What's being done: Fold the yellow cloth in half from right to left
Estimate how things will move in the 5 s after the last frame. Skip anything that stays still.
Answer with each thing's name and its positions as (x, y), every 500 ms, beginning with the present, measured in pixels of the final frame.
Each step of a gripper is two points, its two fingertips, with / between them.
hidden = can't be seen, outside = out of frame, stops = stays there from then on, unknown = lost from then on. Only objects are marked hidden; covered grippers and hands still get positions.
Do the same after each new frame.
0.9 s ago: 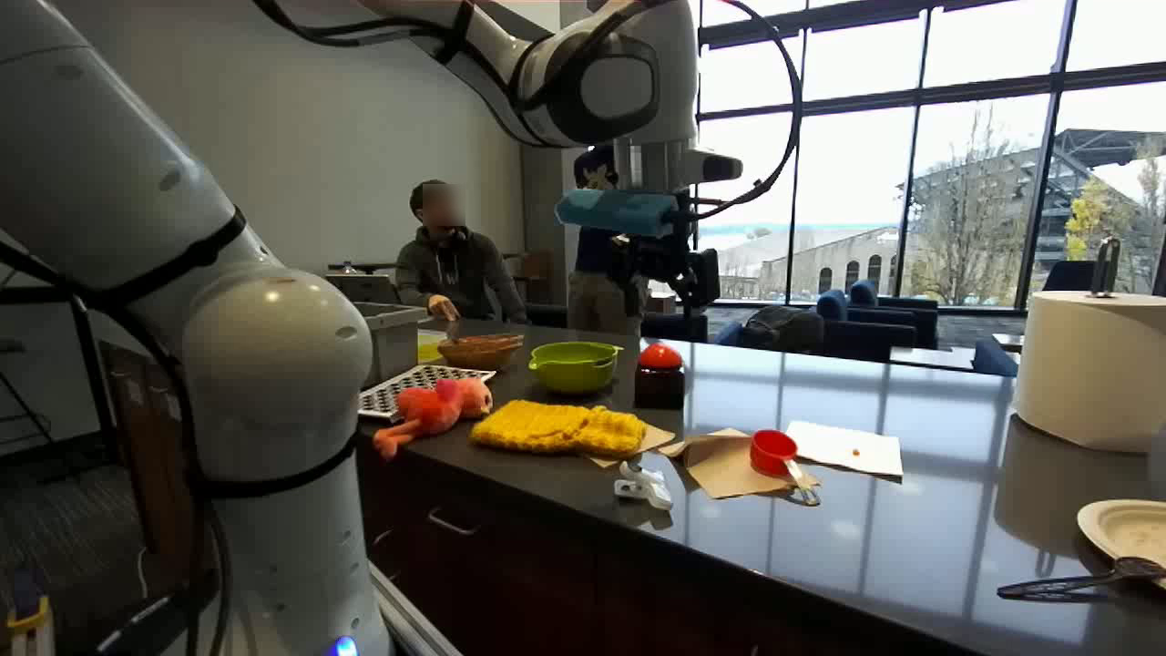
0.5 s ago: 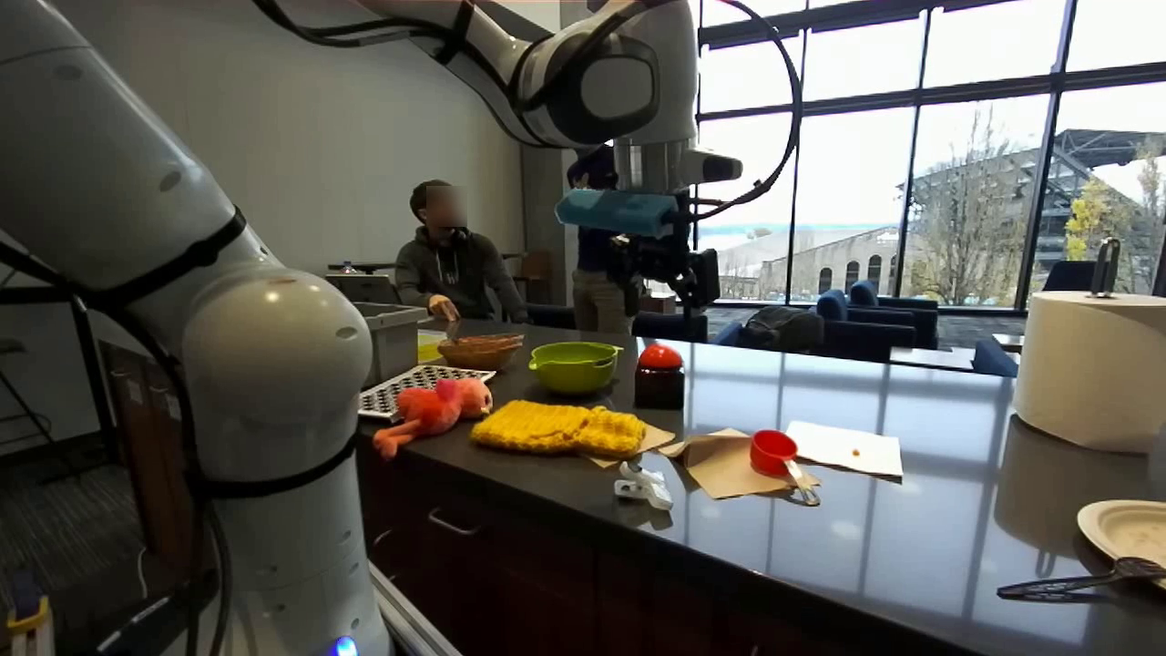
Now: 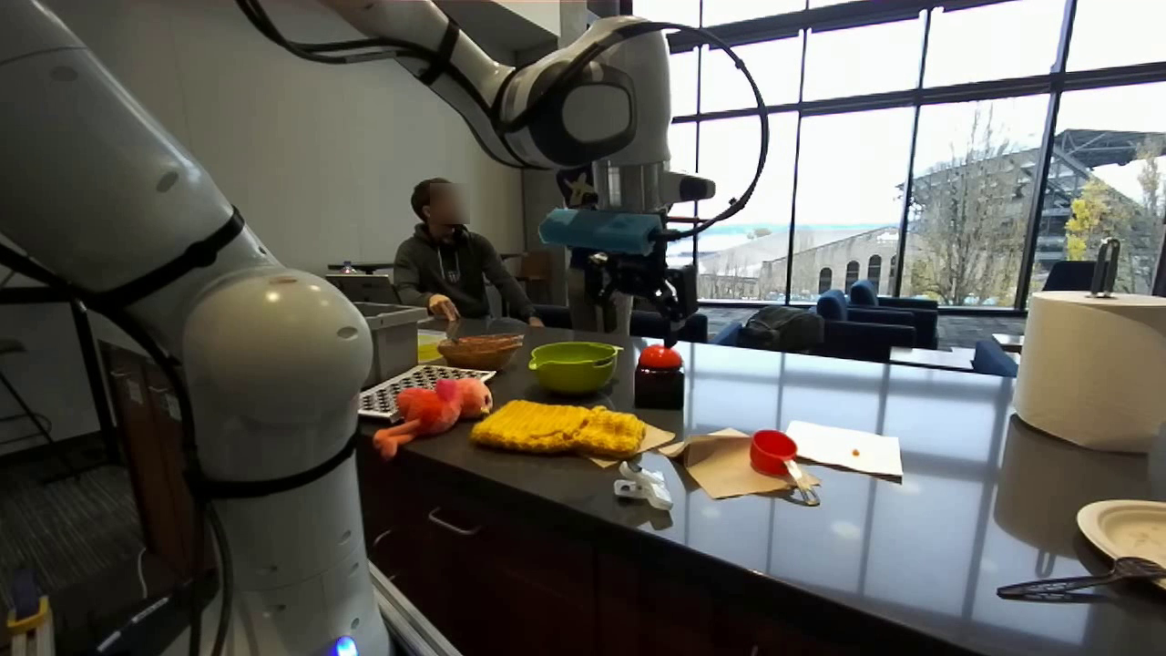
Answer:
robot gripper: (607, 335)/(669, 346) (588, 339)/(650, 346) (580, 340)/(641, 347) (566, 350)/(626, 358) (550, 368)/(611, 376) (555, 376)/(615, 380) (562, 380)/(620, 383) (567, 388)/(623, 392) (567, 389)/(623, 393) (568, 393)/(624, 402) (583, 408)/(638, 422)

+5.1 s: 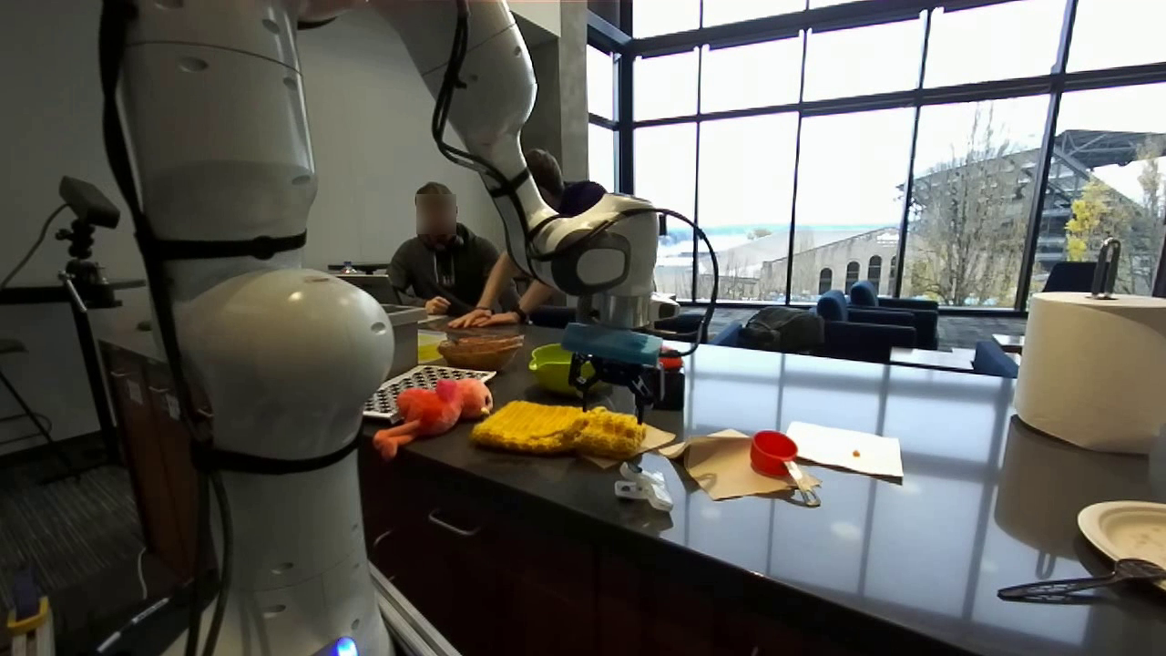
yellow knitted cloth: (559, 428) (559, 428) (559, 428) (562, 428) (574, 427) (595, 421) (611, 413) (608, 412) (596, 417) (584, 421) (576, 425)
brown paper napkin: (625, 441) (625, 441) (625, 441) (629, 441) (643, 440) (659, 437) (672, 434) stops
robot gripper: (585, 410)/(639, 425) (592, 421)/(645, 435) (601, 431)/(645, 443) (619, 429)/(642, 435) (641, 414)/(656, 419) (658, 386)/(669, 389) (653, 357)/(664, 358) (623, 349)/(634, 349) (587, 366)/(604, 366) (552, 383)/(574, 383) (523, 393)/(557, 393)

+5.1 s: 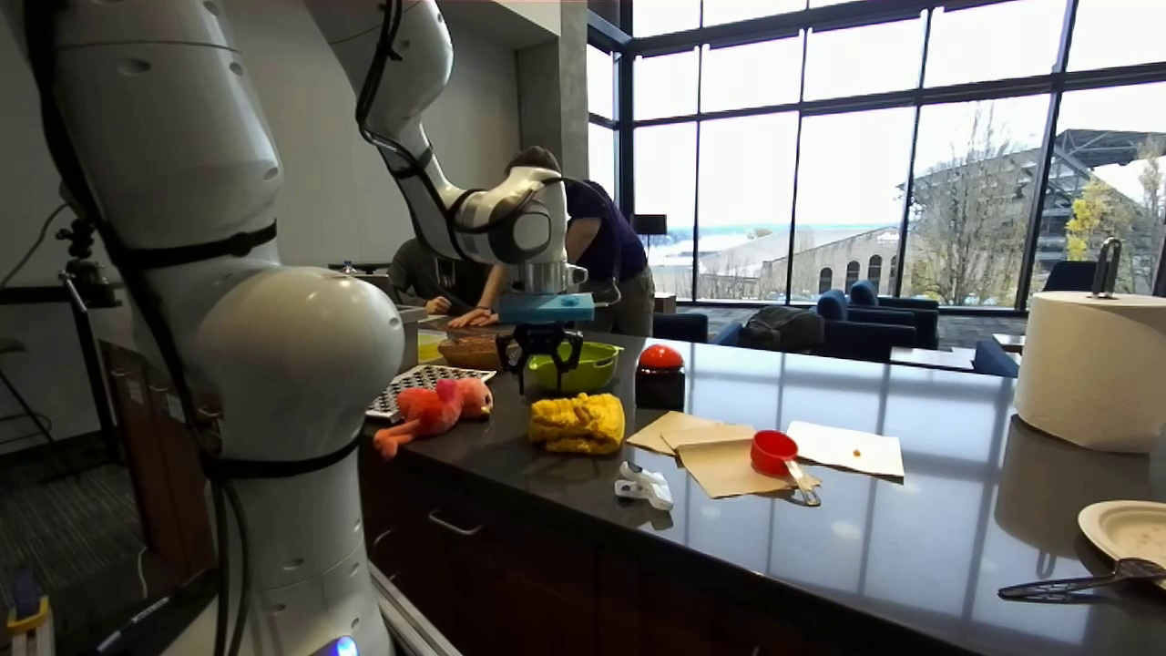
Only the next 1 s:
robot gripper: (521, 392)/(559, 392) (519, 371)/(575, 371) (543, 341)/(598, 355)

